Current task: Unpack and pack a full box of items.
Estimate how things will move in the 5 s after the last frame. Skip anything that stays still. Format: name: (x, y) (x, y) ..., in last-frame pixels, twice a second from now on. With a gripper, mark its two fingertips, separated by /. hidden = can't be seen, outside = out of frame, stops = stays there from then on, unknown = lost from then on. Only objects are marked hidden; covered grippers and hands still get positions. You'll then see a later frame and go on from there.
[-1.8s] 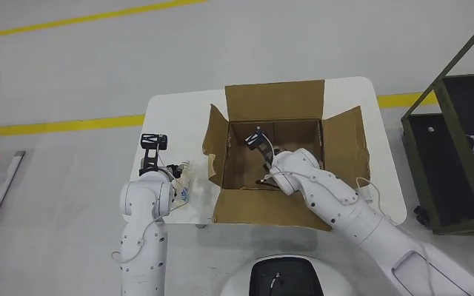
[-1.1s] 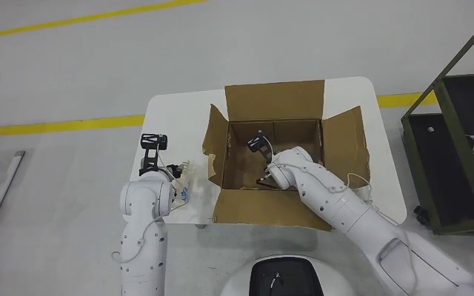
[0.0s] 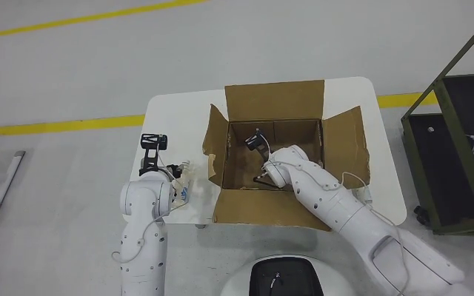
round metal flange: hidden hidden hidden hidden hidden hidden hidden hidden (265, 150) (267, 148) (305, 128)
robot's right gripper: (265, 165)/(278, 156) (268, 166)/(276, 161) (268, 162)/(272, 159) (262, 167)/(278, 157) (265, 170)/(280, 160) (266, 169)/(280, 159) (267, 170)/(279, 162) (264, 157)/(267, 155) (266, 147)/(268, 146) (268, 144)/(269, 144) (296, 122)/(297, 121)

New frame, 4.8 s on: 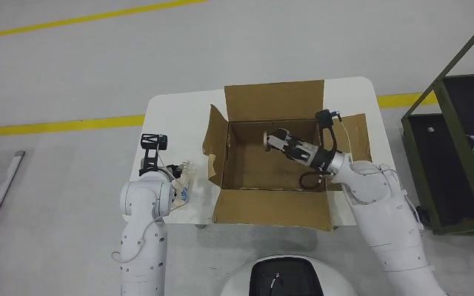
round metal flange: (267, 141) (362, 108) (390, 152) (385, 164) (379, 176) (376, 183) stops
robot's left gripper: (141, 165)/(185, 167) (141, 165)/(185, 167) (141, 165)/(185, 167) (141, 165)/(185, 167) (141, 165)/(185, 167) (141, 165)/(185, 167) (141, 165)/(185, 167) (142, 165)/(186, 168) (150, 183)/(188, 196) (151, 184)/(189, 196) (159, 181)/(194, 192)
robot's right gripper: (269, 138)/(270, 137) (365, 106)/(368, 106) (393, 149)/(397, 149) (382, 173)/(386, 174) (374, 176)/(384, 177) (369, 176)/(388, 177) (409, 119)/(409, 119) (389, 111)/(389, 111) (381, 111)/(382, 111) (369, 113)/(370, 113) (362, 115)/(363, 114)

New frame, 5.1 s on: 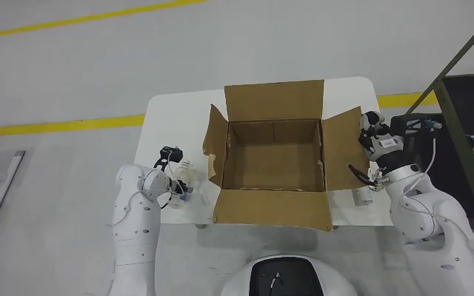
clear plastic water bottle: (181, 184) (181, 184) (181, 184) (165, 156) (173, 129) (192, 122) (212, 126) (244, 135) (246, 137) (259, 146) (263, 148)
robot's left gripper: (159, 180)/(193, 191) (162, 181)/(192, 190) (172, 186)/(186, 190) (152, 160)/(169, 162) (170, 124)/(188, 129) (175, 123)/(193, 129) (211, 129)/(227, 134) (236, 139)/(251, 142) (239, 139)/(254, 143) (258, 153)/(274, 150) (255, 155)/(272, 154)
robot's right gripper: (362, 115)/(362, 114) (361, 113)/(361, 113) (361, 112)/(362, 112) (360, 112)/(360, 111) (342, 119)/(342, 119) (336, 125)/(336, 125) stops

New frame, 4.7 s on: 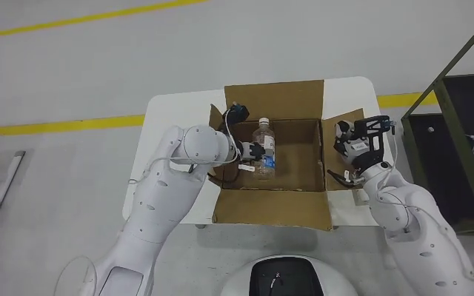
clear plastic water bottle: (264, 149) (263, 147) (262, 155) (259, 161) (257, 165) (256, 168) stops
robot's left gripper: (255, 155)/(272, 153) (254, 151)/(271, 151) (256, 162)/(274, 162) (247, 163)/(265, 164) (242, 166)/(269, 167) (245, 155)/(287, 158) (223, 128)/(269, 128) (200, 141)/(228, 138) (212, 127)/(212, 127) (214, 128)/(214, 128) (184, 120)/(184, 120)
robot's right gripper: (335, 125)/(335, 125) (334, 124)/(334, 124) (333, 124)/(334, 124) (335, 125)/(336, 125) (338, 125)/(338, 125) (337, 123)/(338, 123) (340, 123)/(341, 123) (335, 122)/(335, 122) (330, 121)/(330, 121) (319, 122)/(319, 122) (325, 122)/(325, 122)

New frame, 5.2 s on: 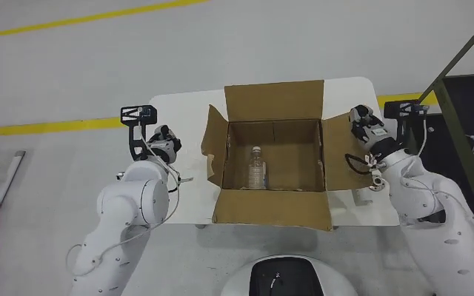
white spray bottle: (361, 186) (361, 186) (361, 186) (361, 186) (361, 186) (361, 186) (362, 183) (365, 178) (419, 124) (327, 127) (291, 148)
robot's left gripper: (170, 131)/(171, 131) (151, 141)/(183, 139) (141, 144)/(191, 140) stops
robot's right gripper: (351, 109)/(352, 109) (400, 144)/(401, 144) (387, 167)/(388, 167) (382, 177)/(383, 177) (362, 184)/(386, 182) (355, 185)/(376, 183) (351, 186)/(371, 183) (358, 176)/(366, 176) (415, 122)/(419, 126) (323, 129)/(327, 130) (272, 157)/(279, 157)

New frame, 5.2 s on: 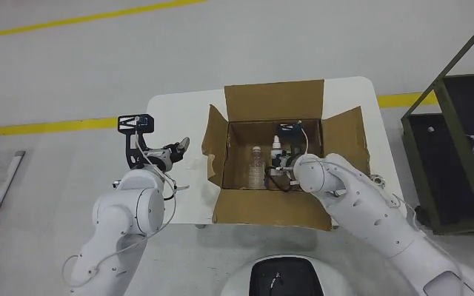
white spray bottle: (277, 156) (274, 163) (272, 167) stops
robot's right gripper: (272, 159)/(280, 159) (267, 165)/(277, 165) (258, 157)/(284, 158) (326, 120)/(326, 120) (442, 142)/(443, 142) (394, 177)/(420, 170) (371, 185)/(394, 176) (370, 187)/(392, 179) (370, 185)/(392, 178) (374, 183)/(384, 180) (371, 171)/(377, 170)

